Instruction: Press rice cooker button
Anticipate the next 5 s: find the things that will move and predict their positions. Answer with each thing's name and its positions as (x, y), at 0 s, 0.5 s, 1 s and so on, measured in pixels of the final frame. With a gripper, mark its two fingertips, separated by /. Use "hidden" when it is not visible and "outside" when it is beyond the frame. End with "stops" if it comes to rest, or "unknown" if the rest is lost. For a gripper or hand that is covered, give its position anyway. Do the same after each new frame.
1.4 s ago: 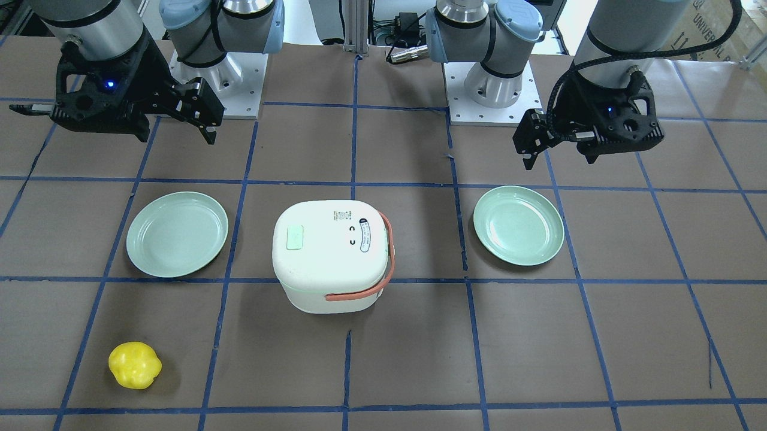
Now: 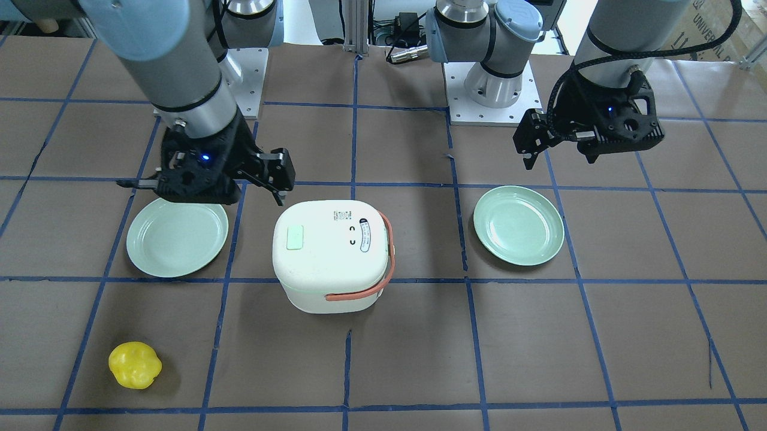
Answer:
white rice cooker lid: (330, 242) (330, 242) (330, 242) (330, 242) (330, 242) (330, 241) (331, 238) (334, 235) (349, 225) (364, 216) (378, 208)
robot's right gripper: (277, 199)/(227, 198) (302, 226)/(282, 225) (292, 226)/(292, 226) (293, 230)/(293, 230) (293, 234)/(293, 234) (294, 239)/(293, 239) (294, 241)/(292, 241) (297, 215)/(289, 214) (256, 182)/(220, 181) (204, 149)/(136, 146) (187, 145)/(121, 140)

